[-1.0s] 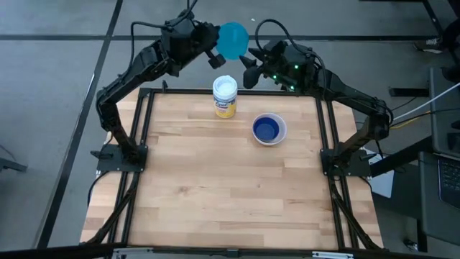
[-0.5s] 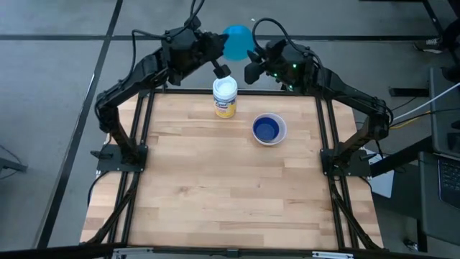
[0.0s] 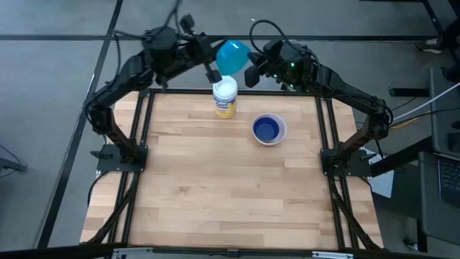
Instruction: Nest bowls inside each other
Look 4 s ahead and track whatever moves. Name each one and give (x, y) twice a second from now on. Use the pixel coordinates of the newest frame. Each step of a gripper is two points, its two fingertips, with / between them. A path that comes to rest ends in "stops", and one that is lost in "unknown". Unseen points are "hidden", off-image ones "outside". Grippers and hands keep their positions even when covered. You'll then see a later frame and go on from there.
light blue bowl: (233, 57) (247, 87) (262, 117) (267, 124) stops
robot's left gripper: (227, 38)/(228, 40) (187, 19)/(191, 23) (163, 33)/(166, 37) (160, 40)/(163, 44) (163, 41)/(165, 45) (165, 43)/(168, 46) (165, 42)/(168, 46) (163, 46)/(164, 51) (72, 59)/(69, 62)
robot's right gripper: (249, 52)/(249, 52) (266, 84)/(266, 84) (272, 112)/(272, 112) (279, 121)/(279, 121) (280, 118)/(280, 118) (279, 119)/(280, 118) (276, 121)/(282, 117) (249, 100)/(252, 95) (326, 96)/(322, 89)

